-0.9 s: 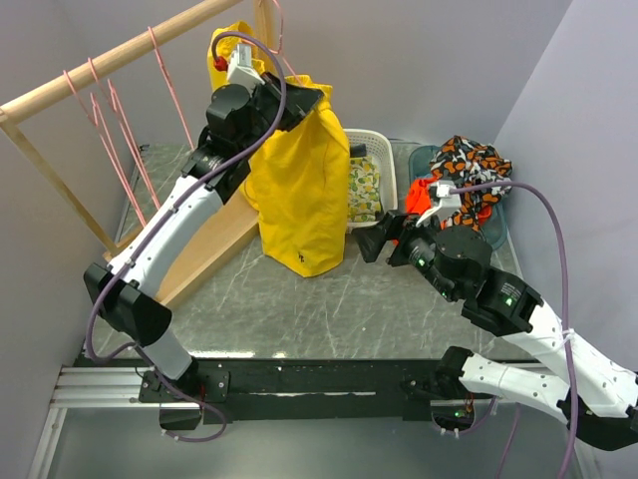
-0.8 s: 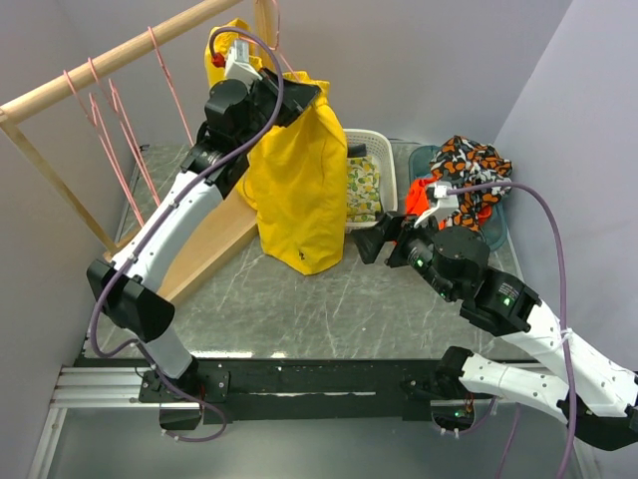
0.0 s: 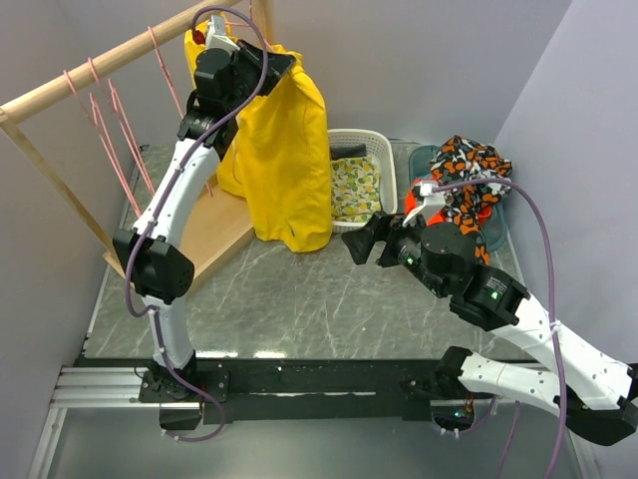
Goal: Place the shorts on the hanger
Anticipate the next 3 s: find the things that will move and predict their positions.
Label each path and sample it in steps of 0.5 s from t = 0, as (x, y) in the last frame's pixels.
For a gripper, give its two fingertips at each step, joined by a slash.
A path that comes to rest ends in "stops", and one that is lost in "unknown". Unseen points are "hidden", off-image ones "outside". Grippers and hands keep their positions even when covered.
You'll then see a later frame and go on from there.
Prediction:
pink wire hanger: (249, 36) (248, 40) (244, 48) (245, 58) stops
robot's left gripper: (291, 59)/(292, 58) (289, 66)/(289, 65) (285, 74)/(288, 69) (285, 91)/(297, 78) (278, 130)/(295, 117) (303, 166)/(329, 163) (293, 274)/(322, 279)
robot's right gripper: (344, 234)/(376, 230) (340, 235)/(372, 231) (340, 235)/(372, 231) (336, 238)/(368, 234) (335, 244)/(367, 239) (346, 249)/(378, 247) (364, 267)/(395, 271)

